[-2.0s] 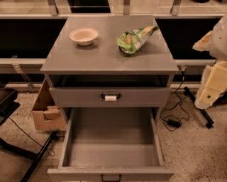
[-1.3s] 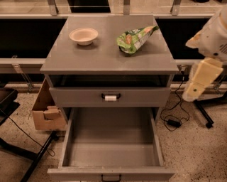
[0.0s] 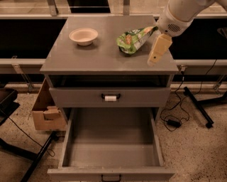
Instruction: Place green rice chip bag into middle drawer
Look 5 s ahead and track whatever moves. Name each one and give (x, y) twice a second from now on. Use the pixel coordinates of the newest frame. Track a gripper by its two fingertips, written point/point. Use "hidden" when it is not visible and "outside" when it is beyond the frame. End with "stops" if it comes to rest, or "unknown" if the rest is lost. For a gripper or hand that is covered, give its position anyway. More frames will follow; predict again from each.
green rice chip bag: (135, 39) (135, 39) (135, 39) (135, 39) (135, 39) (136, 38) (136, 38) (139, 37) (141, 36) (148, 35) (169, 40)
robot gripper: (151, 64)/(156, 25) (143, 58)/(150, 18) (138, 53)/(145, 15) (134, 51)/(139, 16) (132, 53)/(136, 21) (132, 49)/(135, 30) (133, 47)/(134, 36) (135, 45)/(136, 34) (138, 44)/(139, 33) (144, 42)/(145, 31) (163, 46)/(163, 35)

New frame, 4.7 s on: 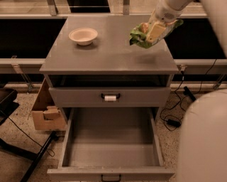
green rice chip bag: (153, 34) (177, 43) (189, 58) (186, 78) (163, 102) (160, 105) (144, 117) (128, 127) (118, 129) (114, 135) (113, 137)
robot gripper: (149, 41)/(149, 30) (170, 48)/(171, 37) (182, 64)/(182, 51) (179, 86)/(181, 71) (159, 110)/(163, 96) (155, 113)/(159, 99) (139, 124)/(143, 111) (123, 132)/(126, 121) (112, 133)/(114, 124) (107, 139)/(109, 130) (106, 141)/(108, 132)

